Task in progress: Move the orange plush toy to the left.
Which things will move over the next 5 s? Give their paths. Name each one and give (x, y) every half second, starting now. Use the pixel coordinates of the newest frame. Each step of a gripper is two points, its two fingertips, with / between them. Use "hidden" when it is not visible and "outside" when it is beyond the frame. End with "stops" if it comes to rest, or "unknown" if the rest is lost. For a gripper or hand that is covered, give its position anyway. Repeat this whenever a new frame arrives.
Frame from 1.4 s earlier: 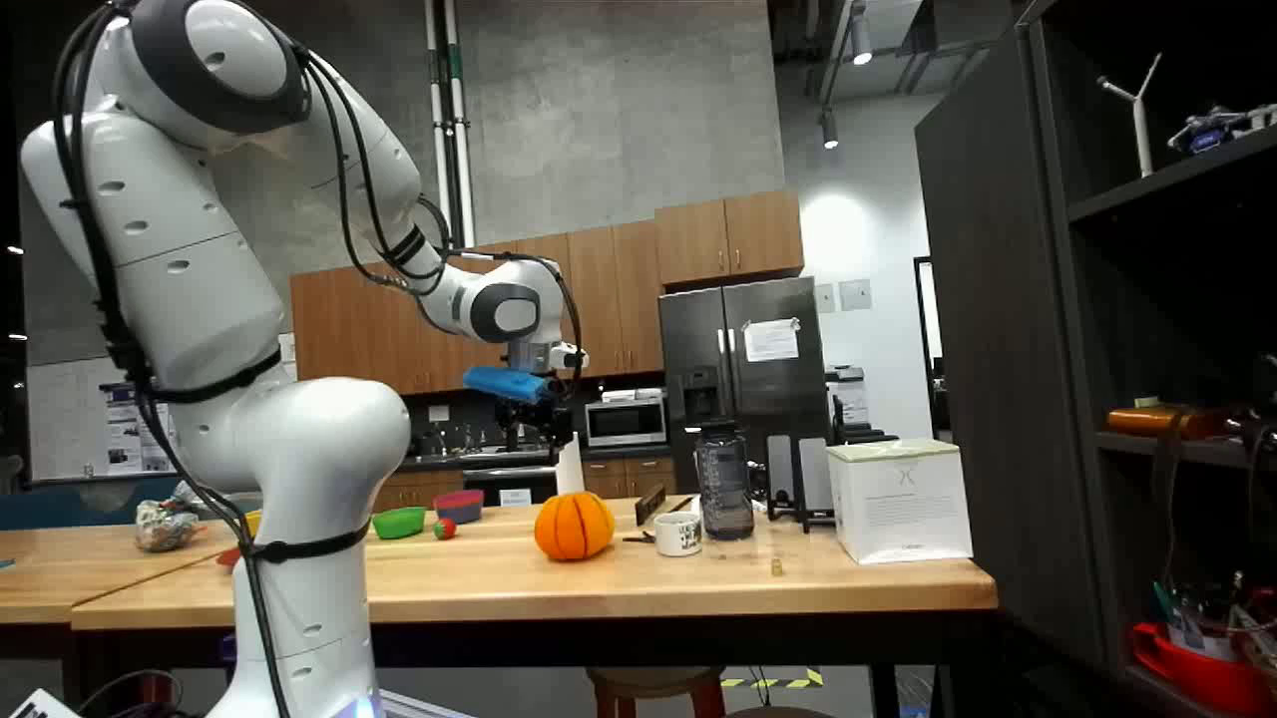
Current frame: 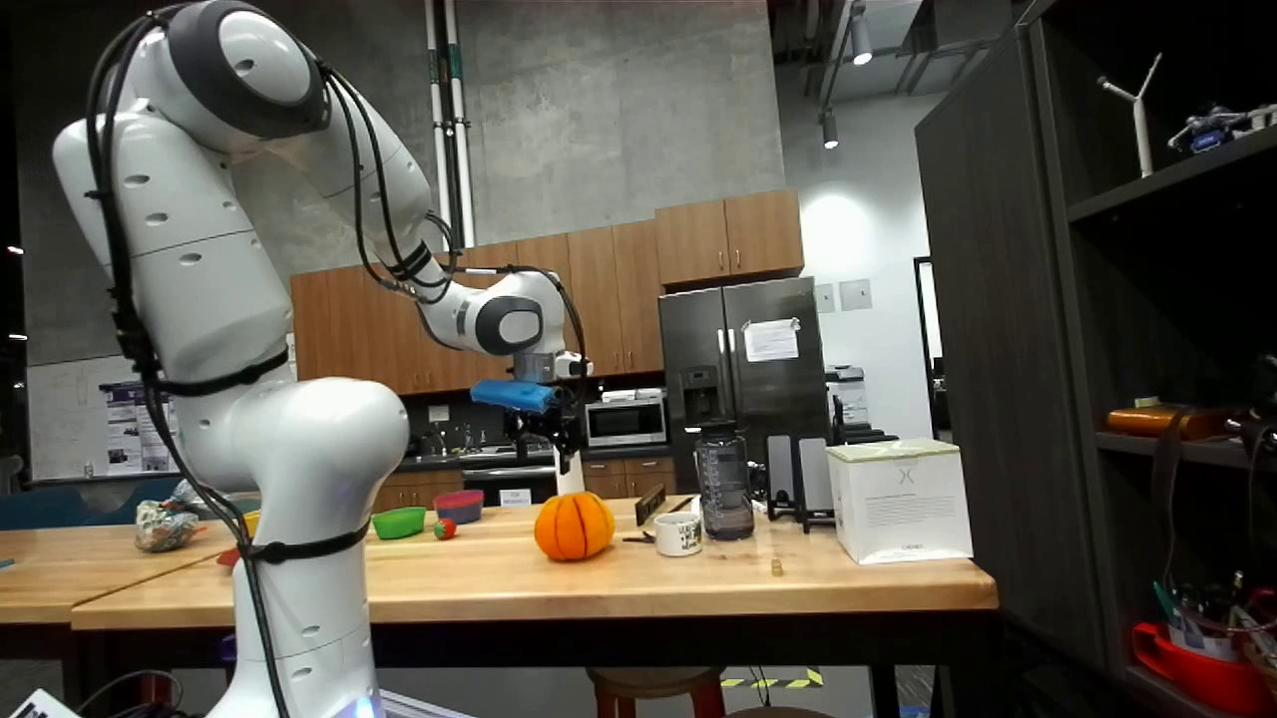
orange plush pumpkin: (573, 527) (573, 527) (573, 527) (570, 528) (538, 520) (505, 512) (471, 506) (441, 508) (418, 515) (393, 518) (367, 517)
gripper: (565, 475)/(525, 466) (579, 492)/(539, 485) (586, 507)/(547, 501) (575, 519)/(555, 516) (548, 510)/(543, 510) (510, 497)/(505, 496) (471, 492)/(466, 492) (441, 491)/(436, 491) (420, 500)/(415, 500) (399, 503)/(395, 503) (370, 498)/(365, 498)

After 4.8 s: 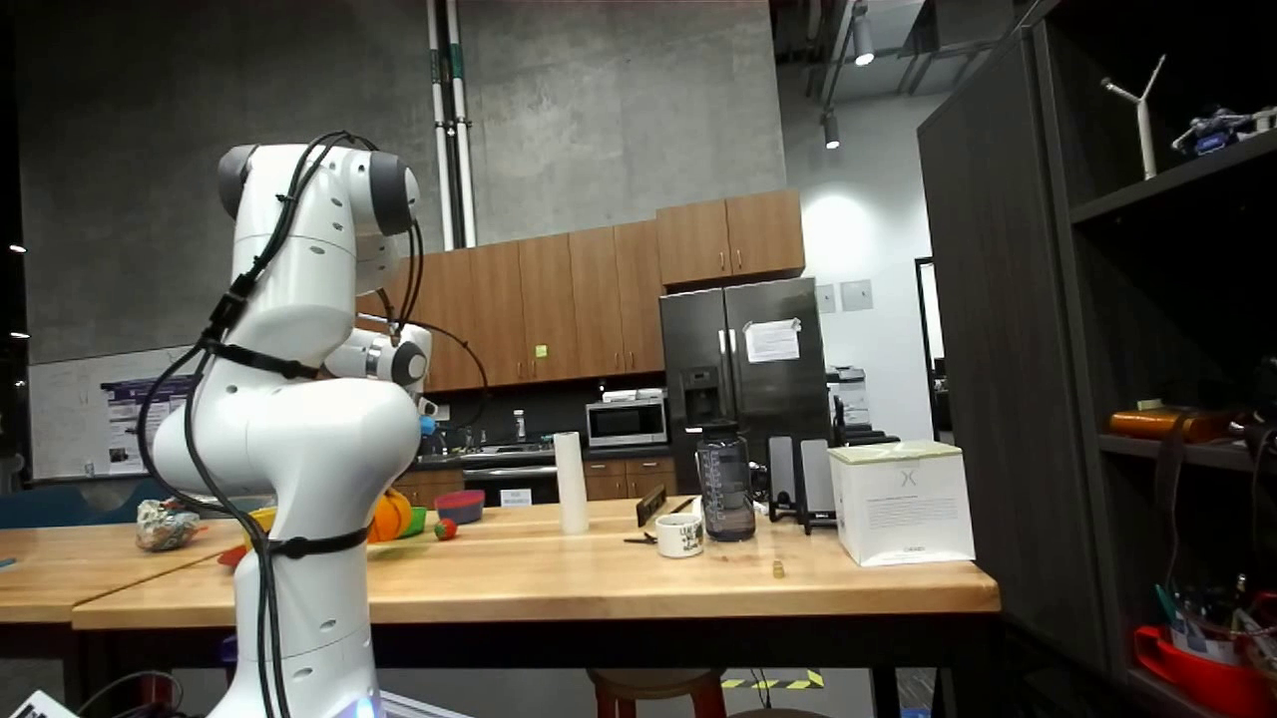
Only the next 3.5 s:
orange plush pumpkin: (375, 517) (355, 517) (353, 523) (353, 523) (353, 538) stops
gripper: (380, 501)/(375, 500) (360, 499)/(354, 498) (359, 505)/(355, 505) (360, 504)/(355, 504) (366, 503)/(349, 502) (386, 497)/(346, 494) (419, 482)/(374, 479) (441, 473)/(397, 471)

